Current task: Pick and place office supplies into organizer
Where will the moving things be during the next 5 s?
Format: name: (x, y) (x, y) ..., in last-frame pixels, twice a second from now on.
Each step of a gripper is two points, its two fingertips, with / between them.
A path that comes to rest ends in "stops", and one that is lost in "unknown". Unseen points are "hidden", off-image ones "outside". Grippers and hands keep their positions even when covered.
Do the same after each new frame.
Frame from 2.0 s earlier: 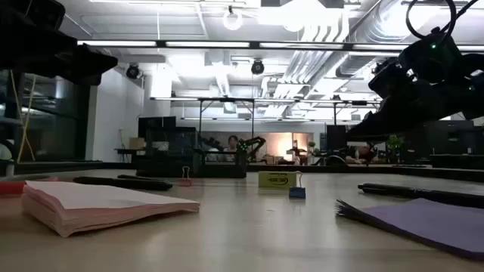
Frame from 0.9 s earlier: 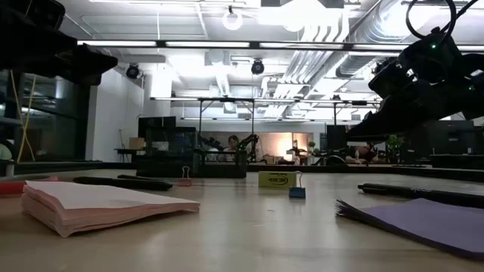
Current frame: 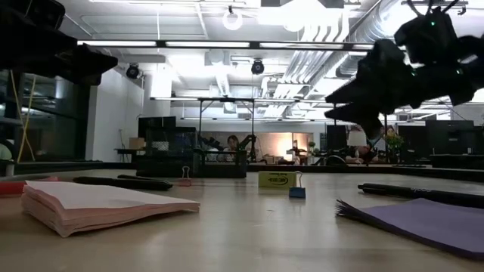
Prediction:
yellow eraser: (278, 180) (278, 180) (278, 180) (278, 180) (278, 180) (278, 180) (278, 180) (273, 177) (262, 170) (235, 149) (218, 126)
robot's right gripper: (324, 100)/(324, 113) (281, 60)/(283, 73) (227, 107)/(231, 112) (256, 151)/(258, 152) (275, 166)/(278, 164) (274, 165)/(277, 165) (277, 177)/(280, 175) (282, 185)/(284, 183) (269, 176)/(270, 176) (235, 150)/(236, 150) (219, 130)/(219, 130)

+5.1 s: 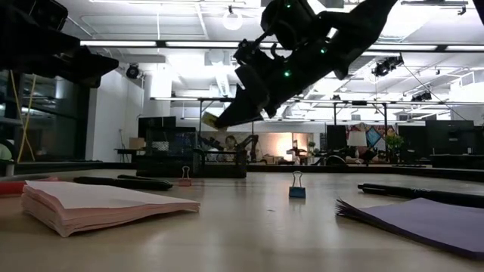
yellow eraser: (215, 122) (189, 131) hidden hidden hidden hidden hidden hidden hidden hidden hidden
robot's left gripper: (118, 59)/(82, 42) (118, 54)/(83, 35) (117, 46)/(80, 23) (116, 48)/(79, 25) (116, 48)/(79, 25) (116, 49)/(79, 27) (115, 57)/(77, 35) (115, 56)/(77, 35) (116, 53)/(78, 32) (116, 52)/(78, 31) (115, 57)/(77, 37)
robot's right gripper: (216, 124)/(216, 125) (190, 131)/(191, 131) (172, 152)/(172, 151) (171, 157)/(174, 155) (167, 154)/(177, 149) (170, 147)/(180, 144) (203, 152)/(210, 146) (216, 119)/(231, 116) outside (242, 6)/(254, 48) (309, 142)/(320, 150)

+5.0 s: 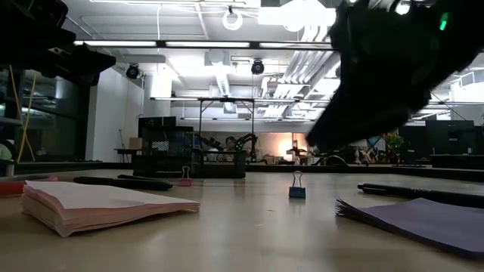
blue binder clip: (297, 189) (297, 189) (297, 189) (297, 189) (297, 189) (297, 189) (297, 189) (295, 186) (283, 179) (236, 151) (203, 118)
robot's right gripper: (309, 142)/(320, 150) (307, 159)/(317, 164) (302, 175)/(309, 176) (295, 185)/(303, 185) (293, 182)/(300, 182) (293, 181)/(298, 182) (291, 178)/(294, 179) (294, 181)/(294, 181) (279, 170)/(279, 170) (237, 145)/(237, 145) (199, 109)/(199, 109)

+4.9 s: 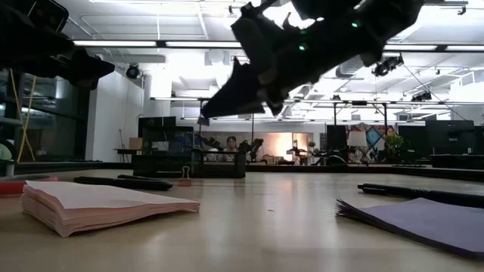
blue binder clip: (204, 119) (199, 115) (196, 109) (179, 124) (164, 146) hidden hidden hidden hidden hidden hidden
robot's left gripper: (113, 64)/(75, 45) (113, 64)/(75, 46) (116, 66)/(80, 49) (116, 66)/(81, 50) (115, 68)/(80, 51) (115, 67)/(81, 50) (115, 68)/(80, 51) (114, 70)/(79, 53) (115, 67)/(81, 49) (117, 63)/(83, 45) (117, 58)/(82, 38)
robot's right gripper: (203, 113)/(203, 113) (197, 110)/(197, 110) (199, 103)/(199, 103) (168, 119)/(168, 119) (161, 148)/(161, 148) (162, 149)/(167, 149) (159, 149)/(169, 147) (162, 139)/(172, 137) (251, 124)/(261, 120) (299, 79)/(315, 83) (291, 117)/(307, 121)

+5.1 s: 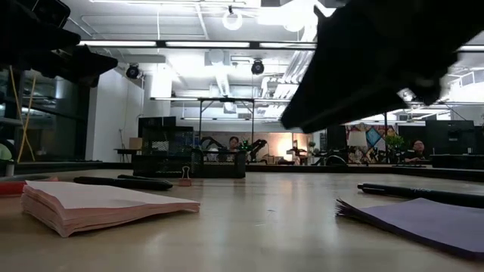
black pen: (425, 195) (425, 195) (425, 195) (425, 195) (423, 195) (420, 194) (417, 194) (370, 181) (322, 165) (269, 134) (235, 101)
robot's left gripper: (117, 59)/(82, 39) (114, 66)/(78, 47) (112, 70)/(75, 49) (112, 70)/(75, 49) (112, 70)/(75, 49) (112, 70)/(75, 49) (112, 70)/(75, 49) (113, 65)/(77, 44) (115, 67)/(80, 46) (118, 48)/(82, 23) (122, 53)/(92, 26)
robot's right gripper: (282, 121)/(298, 126) (336, 140)/(345, 149) (350, 161)/(359, 166) (371, 176)/(381, 179) (378, 191)/(386, 193) (389, 205)/(392, 205) (379, 198)/(381, 198) (341, 185)/(343, 185) (285, 159)/(287, 159) (240, 124)/(242, 124) (212, 86)/(213, 88)

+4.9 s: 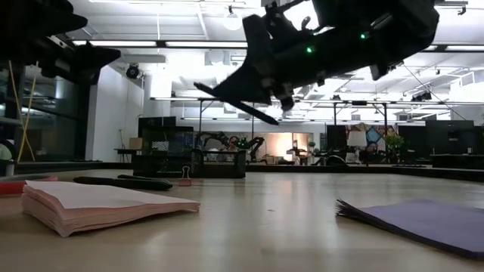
black pen: (237, 104) (230, 90) (224, 79) (222, 73) (222, 73) (222, 73) (222, 73) (223, 77) (222, 80) (219, 86) (211, 90)
robot's left gripper: (120, 50)/(90, 22) (131, 50)/(106, 22) (149, 56)/(131, 33) (177, 67)/(165, 47) (200, 67)/(192, 48) (203, 66)/(197, 47) (202, 62)/(199, 52) (201, 57)/(200, 55) (200, 57)/(200, 55) (200, 63)/(200, 62) (197, 75)/(197, 75)
robot's right gripper: (215, 92)/(216, 93) (207, 74)/(209, 75) (205, 65)/(206, 67) (203, 58)/(204, 60) (203, 58)/(204, 59) (203, 59)/(204, 60) (203, 60)/(204, 61) (203, 61)/(204, 63) (203, 61)/(204, 63) (203, 60)/(207, 67) (207, 62)/(212, 67)

